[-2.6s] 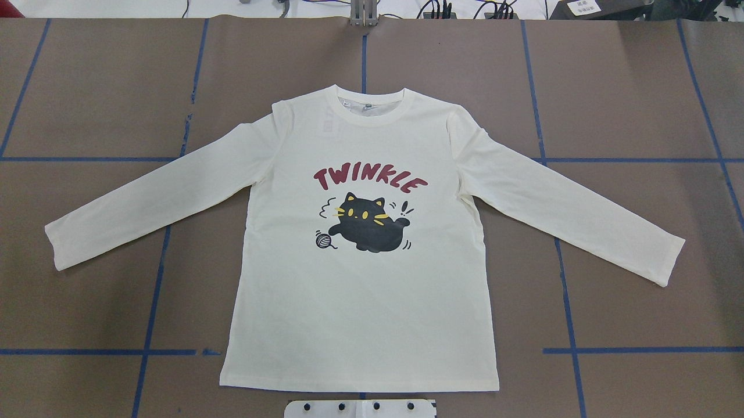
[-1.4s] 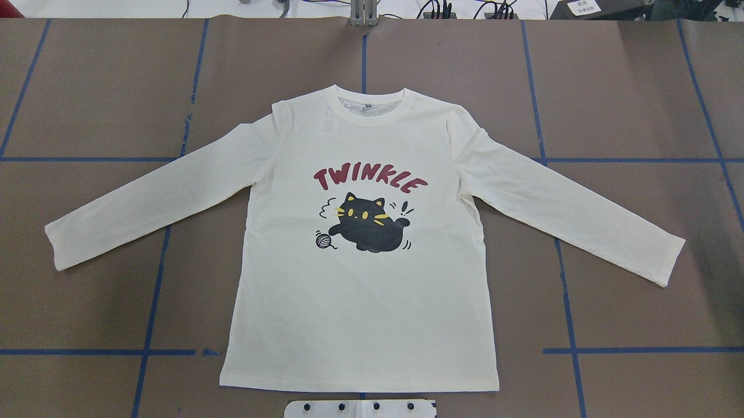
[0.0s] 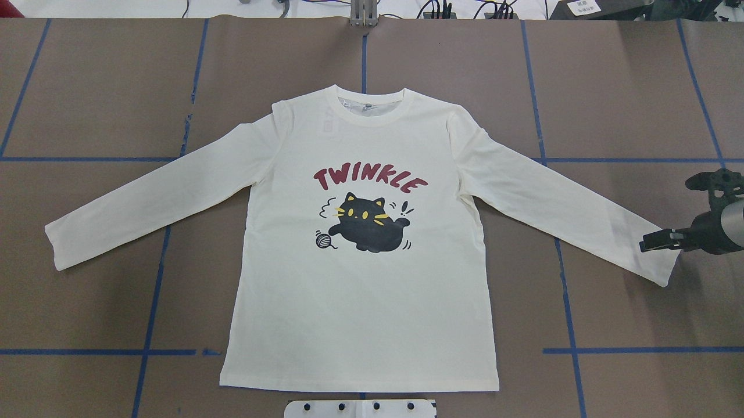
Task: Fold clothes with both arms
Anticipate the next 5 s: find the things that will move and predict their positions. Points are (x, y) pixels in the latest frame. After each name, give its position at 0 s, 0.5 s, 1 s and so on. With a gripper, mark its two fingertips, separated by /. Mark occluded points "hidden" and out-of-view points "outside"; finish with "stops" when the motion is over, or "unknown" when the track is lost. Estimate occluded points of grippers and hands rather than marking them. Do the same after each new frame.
white long-sleeve cat shirt: (363, 239) (363, 239) (363, 239) (363, 239) (363, 240) (364, 240) (358, 240) (348, 239) (339, 238) stops
robot's right gripper: (643, 248)/(683, 247) (648, 254)/(690, 254) (650, 258)/(693, 258) (650, 259)/(690, 260) (657, 261)/(675, 261) (660, 256)/(661, 256) (629, 236)/(630, 236) (537, 163)/(539, 163) (418, 81)/(419, 82) (323, 106)/(325, 106) (295, 127)/(297, 127)

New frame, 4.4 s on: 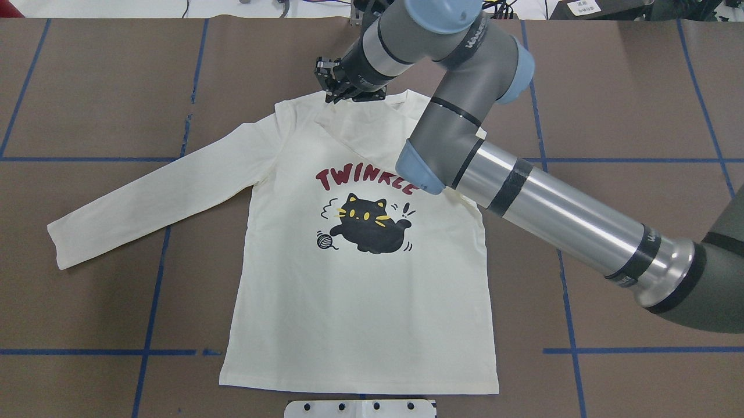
robot's left gripper: outside outside outside outside outside outside outside/(21, 162) (11, 213)/(55, 198) (28, 238)/(72, 221) (36, 247)/(79, 232) (38, 248)/(78, 234)
robot's right gripper: (330, 100)/(332, 100) (299, 125)/(300, 125) (288, 133)/(289, 133) (240, 132)/(260, 136) (223, 132)/(270, 142) (286, 126)/(332, 135) (429, 125)/(475, 122) (529, 127)/(574, 122) (551, 131)/(595, 126) stops

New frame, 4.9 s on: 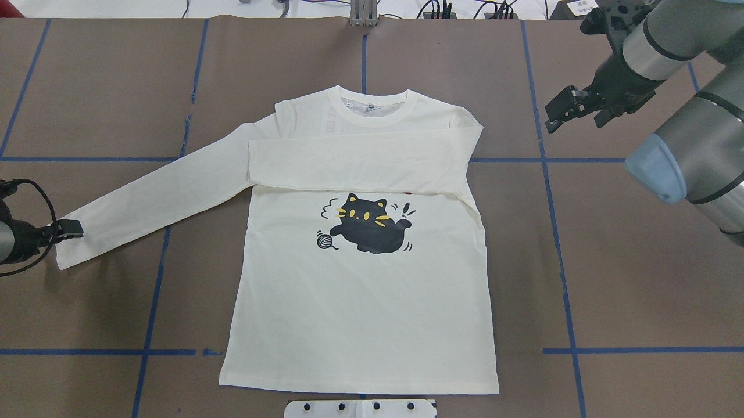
white long-sleeve cat shirt: (335, 243) (335, 243) (335, 243) (335, 243) (340, 243) (345, 243) (355, 244) (362, 246) stops
robot's left gripper: (37, 248)/(79, 233) (42, 248)/(77, 235) (53, 245)/(72, 238) (67, 240)/(68, 240) (77, 229)/(79, 229) (131, 177)/(132, 177) (219, 120)/(220, 120) (332, 78)/(333, 78) (400, 88)/(402, 88) (430, 122)/(431, 122) (465, 158)/(475, 153)
robot's right gripper: (549, 129)/(594, 124) (548, 128)/(593, 123) (547, 127)/(592, 122) (549, 127)/(594, 122) (561, 137)/(606, 132) (606, 169)/(653, 165) (632, 179)/(678, 176) (643, 180)/(690, 177) stops

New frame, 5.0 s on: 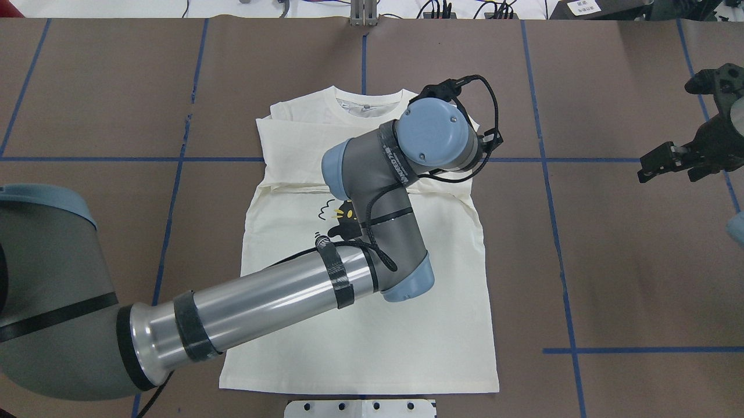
robot's left gripper: (465, 158)/(475, 153) (459, 164)/(502, 147) (410, 167)/(454, 156) (289, 188)/(335, 191) (199, 217)/(248, 227) (194, 222)/(243, 233) (196, 222)/(245, 233) (197, 222)/(246, 233) (196, 224)/(245, 234) (203, 284)/(252, 277) (214, 354)/(262, 342)
robot's right gripper: (642, 179)/(689, 177) (637, 175)/(684, 174) (592, 187)/(637, 190) (512, 246)/(557, 253) (470, 330)/(515, 339) (471, 361)/(517, 370) (470, 369)/(513, 377) (483, 377)/(494, 379) (486, 380)/(487, 381) (479, 371)/(480, 371) (472, 363)/(473, 364)

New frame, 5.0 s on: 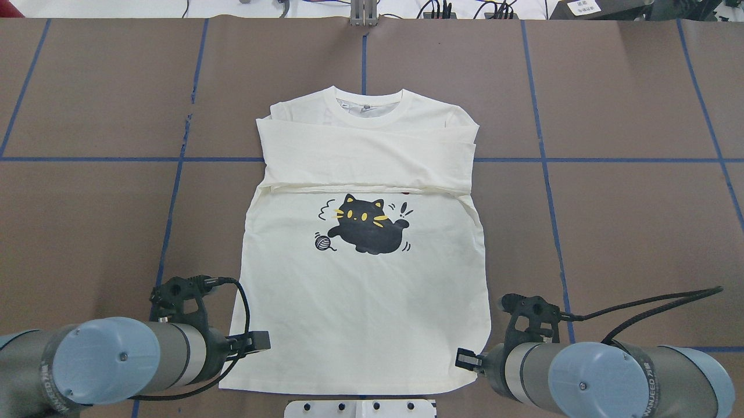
white long-sleeve cat shirt: (364, 248) (364, 248) (364, 248) (364, 248) (364, 248) (364, 248) (364, 248) (363, 248) (363, 267) (363, 290) (365, 297)
robot's left gripper: (214, 354)/(262, 342) (208, 360)/(254, 349) (209, 371)/(254, 360) (209, 377)/(252, 365) (207, 377)/(245, 367) (220, 375)/(236, 370) (224, 375)/(234, 372) (225, 375)/(226, 375) (217, 387)/(219, 386) outside outside
robot's right gripper: (472, 363)/(473, 364) (467, 362)/(468, 362) (468, 359)/(469, 360) (468, 357)/(469, 358) (469, 355)/(470, 355) (469, 353)/(470, 354) (469, 352)/(470, 353) (470, 350)/(471, 350) (484, 354)/(485, 354) (523, 405)/(524, 406) (527, 403)/(528, 404)

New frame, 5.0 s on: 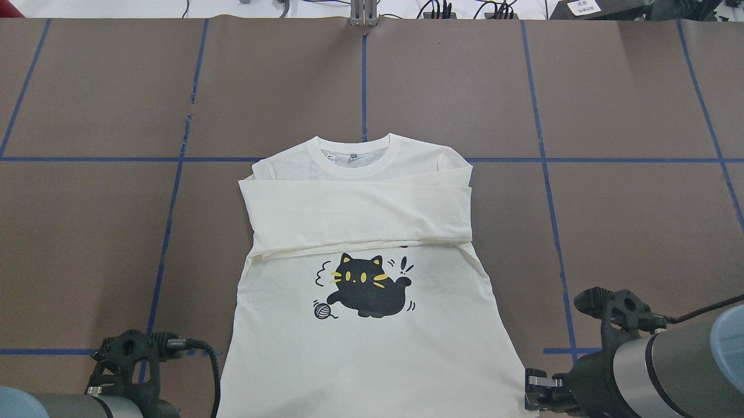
white long-sleeve cat shirt: (365, 297) (362, 270) (366, 242) (366, 227) (364, 221) (362, 217) stops
robot's left gripper: outside (213, 361)/(214, 361) (218, 296)/(219, 296) (203, 246)/(204, 246) (212, 207)/(213, 207) (224, 164)/(225, 164) (230, 158)/(230, 158) (239, 155)/(240, 155) (240, 156)/(242, 156) (229, 154)/(255, 150) (217, 154)/(260, 146)
robot's right gripper: (527, 403)/(528, 404) (504, 322)/(505, 322) (510, 245)/(511, 246) (508, 206)/(509, 206) (494, 172)/(495, 172) (486, 154)/(487, 155) (483, 151)/(484, 151) (474, 150)/(475, 151) (468, 152)/(475, 155) (451, 147)/(489, 160) (456, 186)/(498, 200)

